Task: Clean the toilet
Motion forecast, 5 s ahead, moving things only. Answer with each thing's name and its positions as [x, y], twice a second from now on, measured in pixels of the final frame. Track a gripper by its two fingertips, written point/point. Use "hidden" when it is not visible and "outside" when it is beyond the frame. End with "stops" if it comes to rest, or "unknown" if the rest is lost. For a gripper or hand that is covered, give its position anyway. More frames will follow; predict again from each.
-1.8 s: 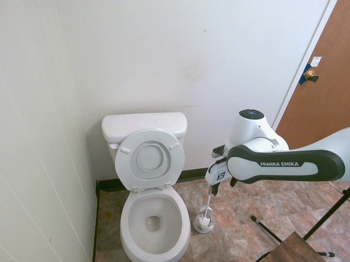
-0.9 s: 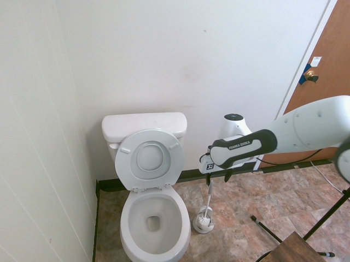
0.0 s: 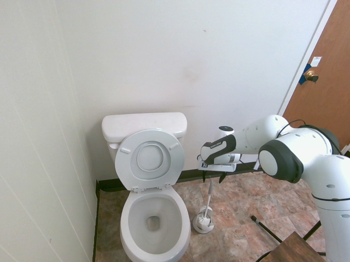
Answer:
white toilet brush: [206, 208] [206, 208] [206, 208] [206, 208] [206, 208] [206, 207] [207, 208] [210, 209] [214, 207] [227, 197] [216, 188]
robot gripper: [204, 183]/[220, 183] [203, 185]/[218, 186] [202, 189]/[217, 191] [203, 190]/[215, 191] [203, 191]/[213, 192] [206, 191]/[211, 191] [208, 192]/[212, 193] [211, 195]/[215, 195] [216, 194]/[220, 194] [230, 184]/[234, 184] [219, 176]/[223, 174]

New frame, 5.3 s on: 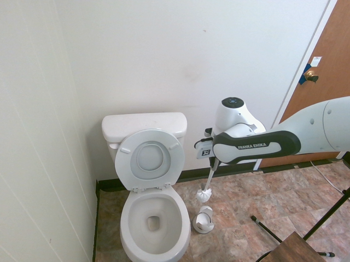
white toilet brush: [208, 182] [181, 190] [161, 198] [153, 201] [145, 205] [144, 211] [153, 212] [161, 212] [164, 209] [160, 207] [152, 208]
robot gripper: [212, 170]/[216, 168] [183, 177]/[187, 175] [162, 187]/[166, 186] [152, 193]/[157, 191] [142, 199]/[147, 197] [141, 205]/[146, 203] [152, 205]/[157, 203] [163, 205]/[168, 204] [168, 201]/[172, 200] [163, 197]/[167, 196] [153, 194]/[157, 193]

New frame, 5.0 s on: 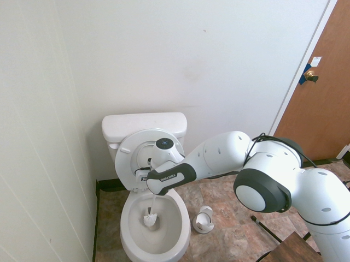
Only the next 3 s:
white toilet brush: [152, 208] [162, 196] [177, 194] [194, 195] [211, 196] [212, 200] [209, 203]
robot gripper: [153, 194]/[157, 193] [164, 179]/[168, 178] [179, 176]/[183, 176] [197, 177]/[201, 176] [214, 177]/[218, 176] [214, 181]/[218, 180] [211, 185]/[216, 185]

